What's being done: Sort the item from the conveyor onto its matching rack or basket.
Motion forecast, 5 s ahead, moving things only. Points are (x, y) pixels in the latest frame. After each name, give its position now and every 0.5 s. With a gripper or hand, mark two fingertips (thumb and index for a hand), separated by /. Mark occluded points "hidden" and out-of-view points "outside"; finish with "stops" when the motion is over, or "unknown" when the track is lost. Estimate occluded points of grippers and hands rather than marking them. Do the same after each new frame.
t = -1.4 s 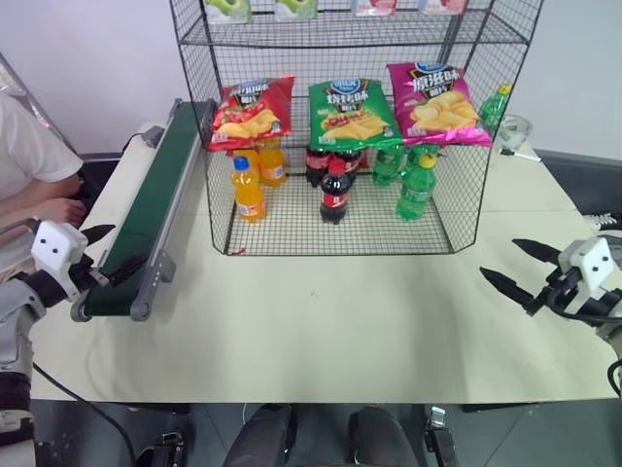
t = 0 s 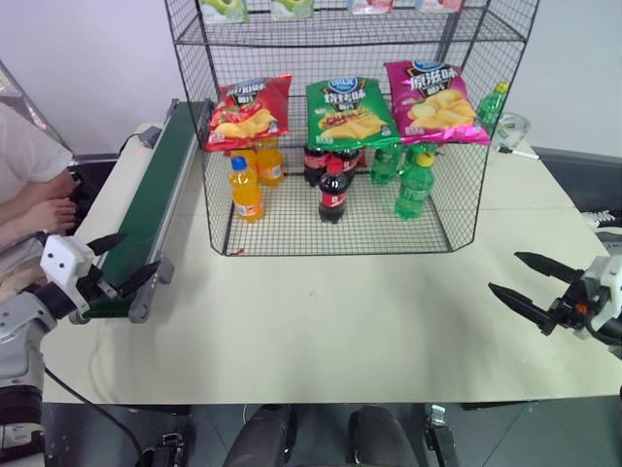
red chip bag: (249, 113) (249, 113) (218, 92) (52, 113) (179, 92) (183, 125) (168, 151) (156, 178) (142, 210) (125, 253) (111, 286)
left gripper: (127, 233)/(161, 261) (128, 236)/(162, 262) (131, 238)/(166, 263) (133, 244)/(170, 270) (103, 247)/(144, 283) (39, 296)/(76, 323) (43, 288)/(79, 315) (57, 294)/(93, 320) (64, 295)/(99, 320) (71, 291)/(105, 318) (78, 285)/(109, 313)
right gripper: (514, 253)/(488, 283) (511, 253)/(485, 284) (503, 253)/(479, 284) (488, 253)/(465, 284) (409, 240)/(390, 275) (352, 243)/(339, 284) (337, 258)/(328, 301) (336, 256)/(327, 298) (332, 262)/(325, 306) stops
hand on the left: (72, 175)/(75, 186) outside outside (3, 288)/(0, 294) (6, 275)/(0, 287) (13, 281)/(2, 297) (47, 175)/(53, 185) (17, 179)/(23, 189) (17, 161)/(25, 175) (11, 187)/(19, 197) (9, 202)/(17, 210)
hand on the right: (68, 198)/(77, 205) (145, 133)/(168, 157) (163, 78)/(188, 109) (12, 82)/(21, 103) (172, 88)/(179, 105) (155, 107)/(156, 116) (47, 172)/(57, 180) (19, 176)/(28, 186) (21, 156)/(31, 171) outside outside

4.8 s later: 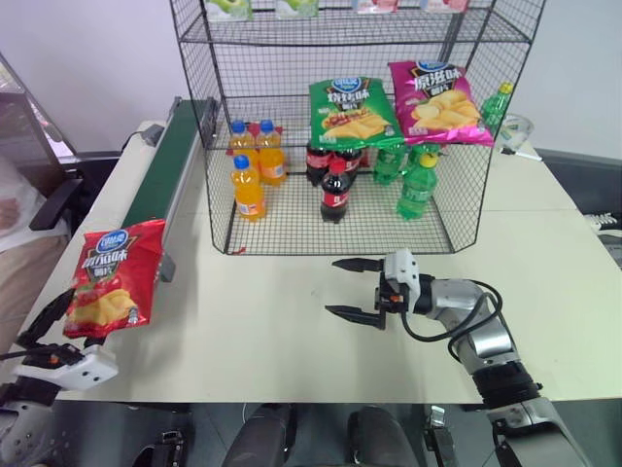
red chip bag: (116, 278) (111, 278) (112, 265) (150, 219) (197, 163) (243, 108) (247, 96) (246, 103) (247, 109) stops
left gripper: (76, 288)/(108, 316) (86, 278)/(109, 304) (99, 265)/(109, 288) (139, 218)/(146, 238) (187, 162)/(194, 178) (234, 105)/(241, 119) (240, 90)/(247, 104) (228, 80)/(251, 107) (217, 88)/(251, 124) (198, 149)/(232, 176) (163, 219)/(195, 237)
right gripper: (331, 264)/(325, 307) (348, 257)/(338, 298) (369, 248)/(354, 286) (395, 231)/(371, 264) (408, 216)/(376, 247) (421, 201)/(380, 231) (416, 201)/(375, 230) (414, 203)/(374, 231) (413, 204)/(374, 232) (427, 211)/(390, 242) (465, 219)/(430, 256)

